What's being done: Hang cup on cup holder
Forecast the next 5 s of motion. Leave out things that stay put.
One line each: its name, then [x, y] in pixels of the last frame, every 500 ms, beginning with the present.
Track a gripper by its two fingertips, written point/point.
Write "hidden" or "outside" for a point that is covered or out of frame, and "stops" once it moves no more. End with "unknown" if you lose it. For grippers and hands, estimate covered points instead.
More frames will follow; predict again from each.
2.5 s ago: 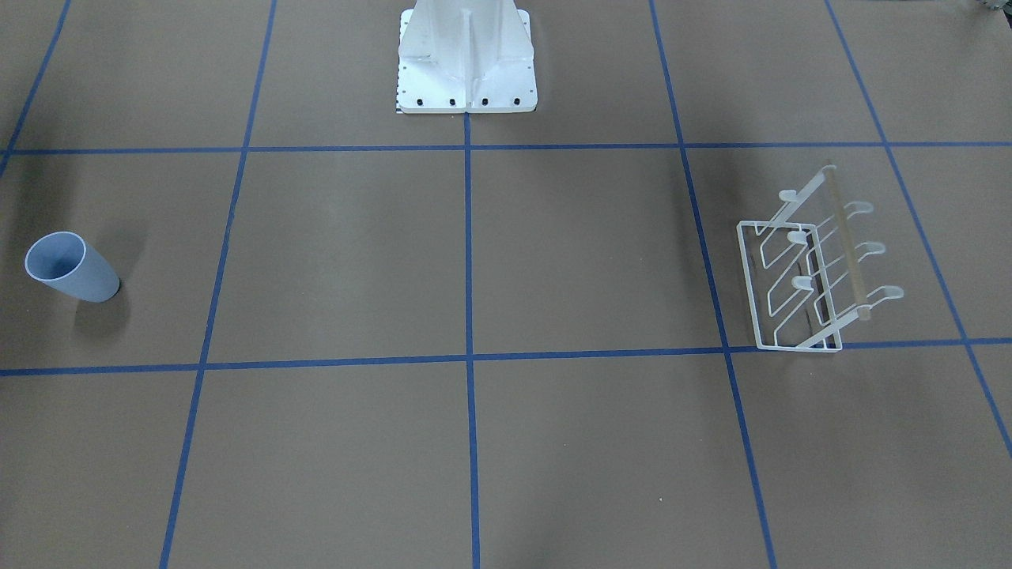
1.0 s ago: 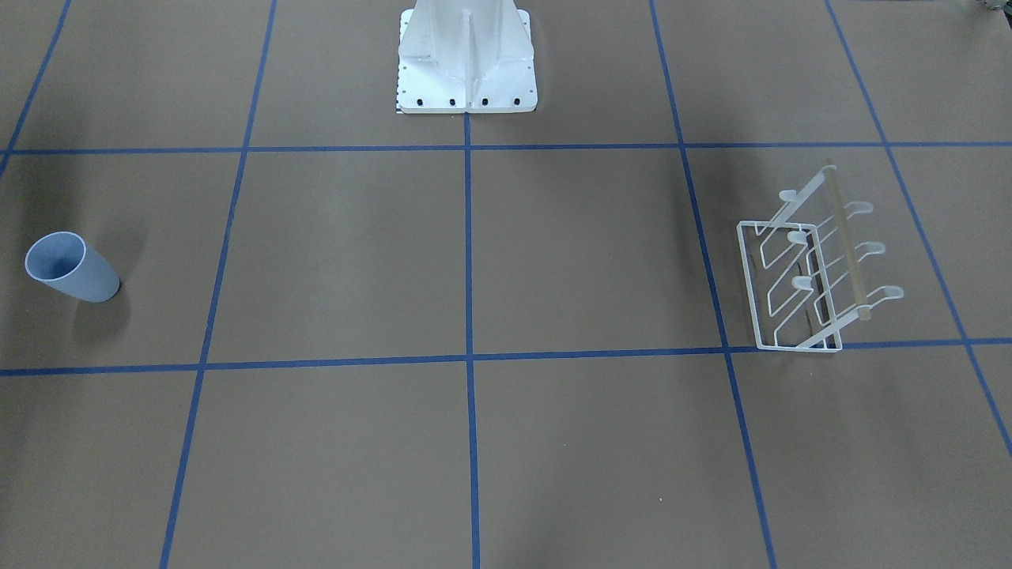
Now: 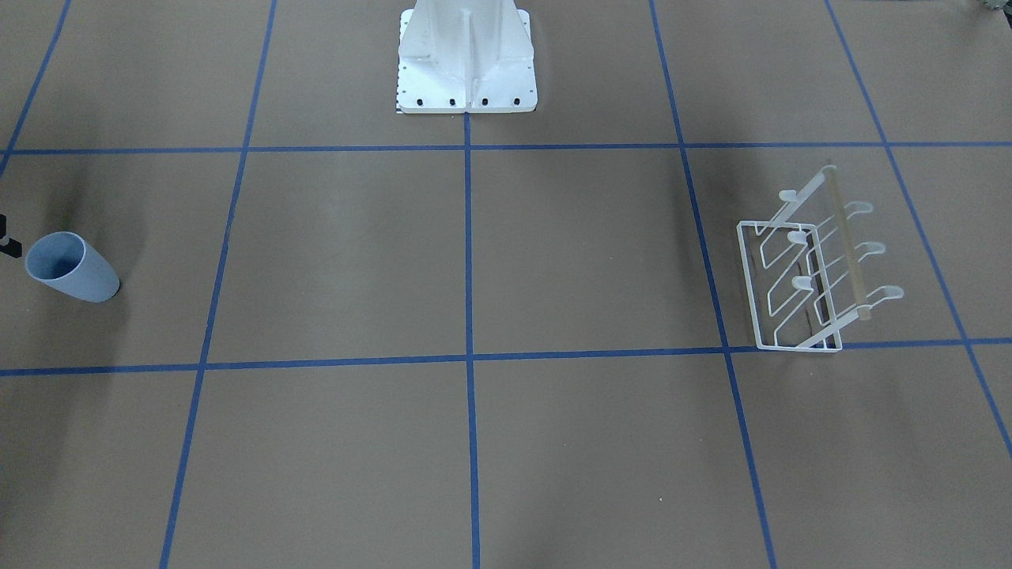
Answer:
light blue cup: [73, 267] [73, 267] [73, 267] [77, 258] [113, 255] [162, 243] [216, 209] [260, 128] [305, 48] [356, 19] [382, 8]
left gripper: [21, 251]/[2, 262] [30, 255]/[15, 265] [39, 259]/[28, 268] [49, 260]/[41, 269] [78, 251]/[71, 262] [121, 232]/[114, 245] [170, 195]/[162, 211] [214, 130]/[207, 145] [258, 66]/[253, 80] [326, 37]/[324, 49] [359, 25]/[358, 36]
right gripper: outside outside outside outside outside outside [959, 176]/[943, 226] [802, 131]/[784, 185] [647, 85]/[626, 144] [547, 31]/[523, 90] [498, 8]/[474, 63]

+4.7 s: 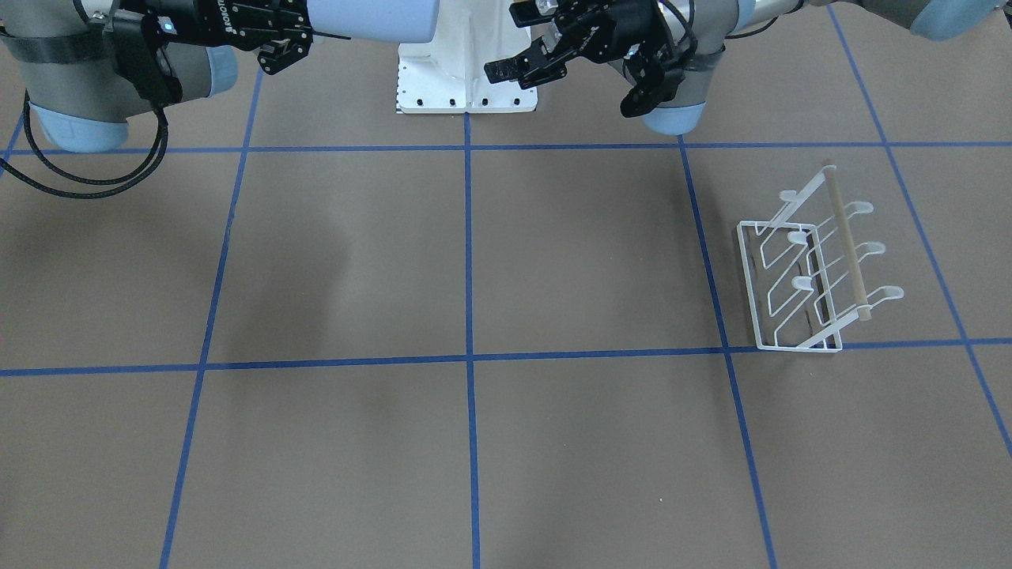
light blue cup: [373, 10] [387, 7] [400, 5] [404, 7] [407, 8] [413, 15] [425, 32] [436, 48] [463, 98] [537, 216] [659, 304]
left gripper: [349, 27]/[348, 38] [363, 24]/[363, 35] [377, 22]/[377, 33] [379, 24]/[379, 36] [382, 26]/[382, 38] [375, 32]/[375, 51] [347, 48]/[346, 85] [318, 63]/[317, 120] [259, 126]/[244, 193] [130, 271]/[87, 329] [16, 313]/[13, 370]
right gripper: [512, 13]/[487, 71] [491, 6]/[467, 59] [471, 0]/[447, 47] [466, 1]/[446, 46] [462, 1]/[445, 45] [461, 5]/[451, 48] [470, 14]/[469, 59] [478, 24]/[488, 70] [497, 64]/[521, 107] [556, 172]/[596, 202] [663, 263]/[715, 279]

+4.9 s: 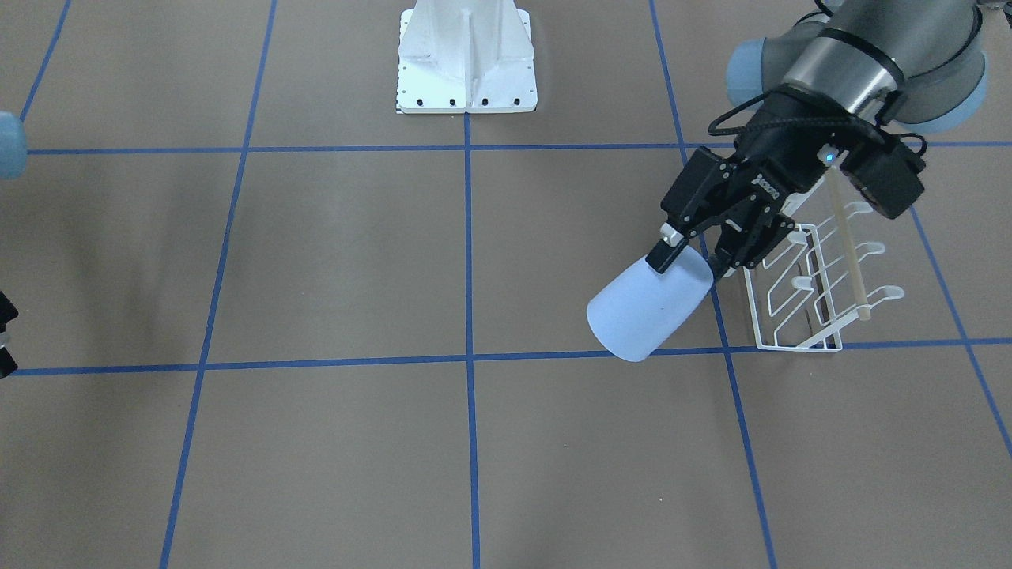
light blue cup: [650, 303] [732, 304] [814, 305] [846, 300] [834, 289] [823, 279] [827, 271] [818, 273] [796, 290] [790, 303] [786, 300]
right gripper: [655, 262]/[707, 278] [733, 271]/[785, 282] [811, 280]/[864, 286] [841, 280]/[894, 284] [829, 272]/[879, 276] [818, 263]/[865, 268] [823, 252]/[869, 257] [830, 236]/[867, 240] [836, 219]/[861, 222] [849, 211]/[883, 212] [934, 197]/[955, 189]

